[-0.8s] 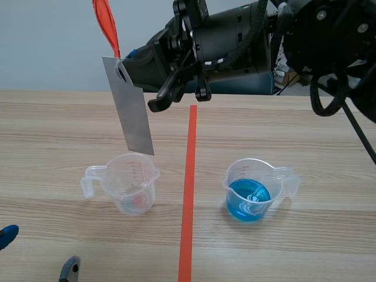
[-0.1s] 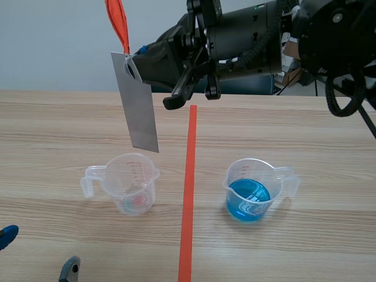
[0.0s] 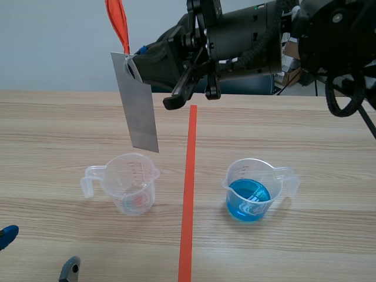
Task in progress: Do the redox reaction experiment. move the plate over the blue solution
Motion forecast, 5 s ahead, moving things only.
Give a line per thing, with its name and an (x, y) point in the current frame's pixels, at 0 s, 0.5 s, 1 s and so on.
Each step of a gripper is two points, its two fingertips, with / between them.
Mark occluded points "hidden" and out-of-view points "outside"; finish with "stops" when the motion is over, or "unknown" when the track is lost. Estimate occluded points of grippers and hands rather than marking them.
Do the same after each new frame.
metal plate with red ribbon: (137, 102) (136, 101) (152, 105) (182, 101) (211, 100) (236, 97) (260, 102) (283, 110) (288, 110) (280, 112) (271, 114)
robot's left gripper: (18, 234)/(71, 261) (18, 233)/(71, 261) (21, 235)/(73, 263) (6, 240)/(59, 273) outside outside outside (36, 145)/(36, 145) (102, 145)/(102, 145) (160, 141)/(160, 141) (193, 157)/(193, 157)
robot's right gripper: (135, 64)/(136, 63) (134, 63)/(135, 63) (151, 67)/(152, 66) (185, 63)/(185, 63) (215, 61)/(216, 61) (245, 54)/(245, 53) (275, 63)/(275, 62) (298, 71)/(298, 70) (304, 70)/(304, 70) (283, 76)/(283, 75) (282, 76)/(282, 75)

